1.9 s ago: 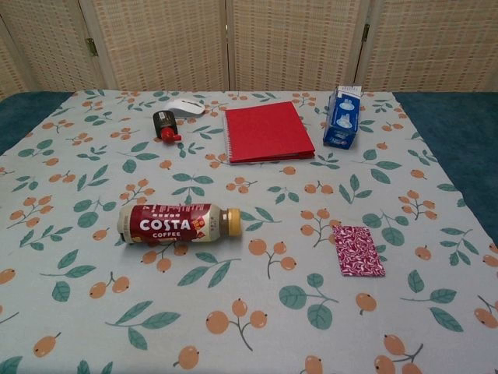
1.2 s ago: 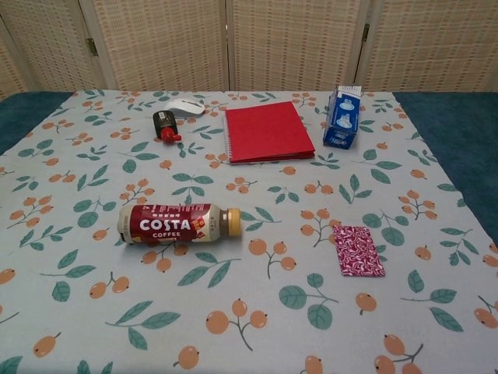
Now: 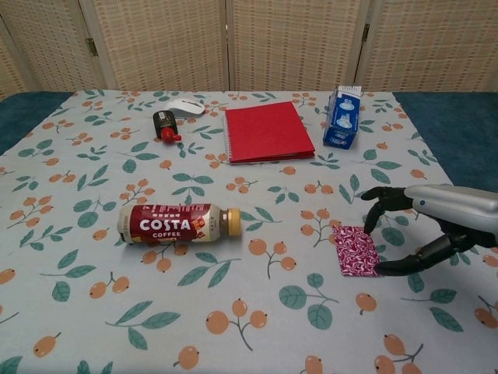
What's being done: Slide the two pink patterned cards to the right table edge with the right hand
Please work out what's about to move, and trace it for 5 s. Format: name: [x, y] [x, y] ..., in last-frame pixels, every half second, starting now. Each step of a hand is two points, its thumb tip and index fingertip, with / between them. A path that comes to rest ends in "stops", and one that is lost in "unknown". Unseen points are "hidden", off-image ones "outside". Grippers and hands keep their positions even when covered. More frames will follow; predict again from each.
pink patterned card: [358, 250] [358, 250] [388, 251] [412, 250] [417, 250] [417, 250] [417, 250] [428, 247] stops
pink patterned card: hidden hidden [376, 252] [376, 252] [376, 252] [376, 252] [376, 252] [376, 252] [376, 252] [376, 252] [390, 250]
black and silver robot hand: [374, 269]/[367, 232] [349, 288]/[345, 252] [381, 290]/[376, 252] [418, 286]/[413, 249] [399, 280]/[396, 245] [408, 276]/[407, 243] [397, 278]/[396, 245] [402, 276]/[401, 243] [377, 282]/[374, 245] [384, 301]/[377, 260] [408, 296]/[401, 255]

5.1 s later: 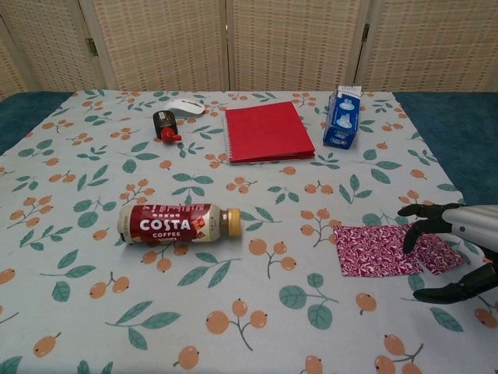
pink patterned card: [430, 247] [430, 247] [430, 247] [430, 247] [433, 246] [436, 246] [437, 246] [437, 246] [437, 246] [439, 246] [455, 246]
pink patterned card: [394, 250] [394, 250] [394, 250] [393, 250] [392, 250] [403, 249] [404, 249] [404, 249] [404, 249] [404, 249] [418, 248]
black and silver robot hand: [413, 294]/[406, 252] [424, 282]/[420, 245] [435, 273]/[433, 238] [408, 274]/[407, 239] [400, 271]/[397, 235] [395, 274]/[394, 239] [369, 268]/[365, 224] [371, 275]/[359, 222] [402, 287]/[383, 228] [415, 291]/[396, 234] [431, 290]/[414, 235]

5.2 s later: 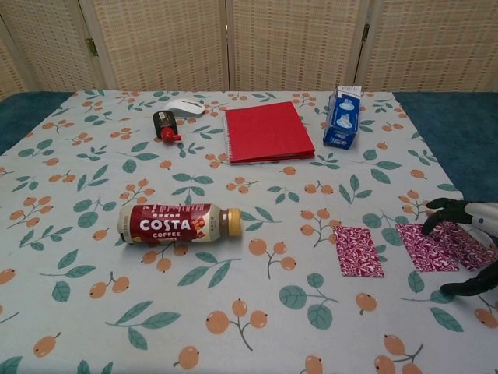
pink patterned card: [465, 245] [475, 245] stops
pink patterned card: [427, 247] [439, 247] [414, 253] stops
pink patterned card: [358, 251] [358, 251] [358, 251] [358, 251] [357, 251] [388, 234] [431, 219] [475, 232] [474, 236] [475, 239] [476, 244]
black and silver robot hand: [440, 288]/[424, 234] [451, 288]/[436, 234] [422, 288]/[404, 231] [375, 281]/[361, 227] [361, 279]/[349, 227] [398, 259]/[380, 209] [447, 242]/[423, 194] [493, 254]/[465, 208] [495, 260]/[461, 212] [496, 262]/[460, 211] [484, 269]/[444, 211]

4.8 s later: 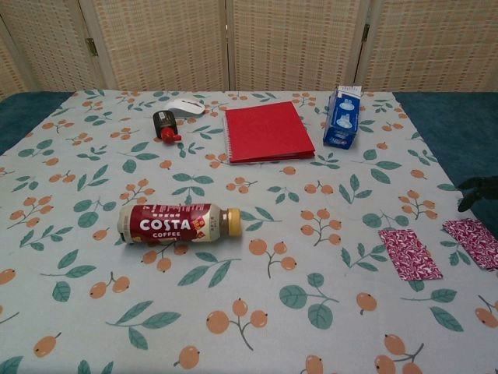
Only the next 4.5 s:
pink patterned card: [410, 254] [410, 254] [410, 254] [410, 254] [417, 251] [465, 236] [476, 238] [477, 240] [476, 244] [476, 245]
black and silver robot hand: [495, 263]/[461, 210] [467, 279]/[419, 212] [426, 287]/[388, 222] [420, 284]/[388, 228] [433, 276]/[406, 226] [484, 259]/[456, 211] [496, 261]/[465, 214] [496, 265]/[462, 212] [496, 268]/[465, 205] outside

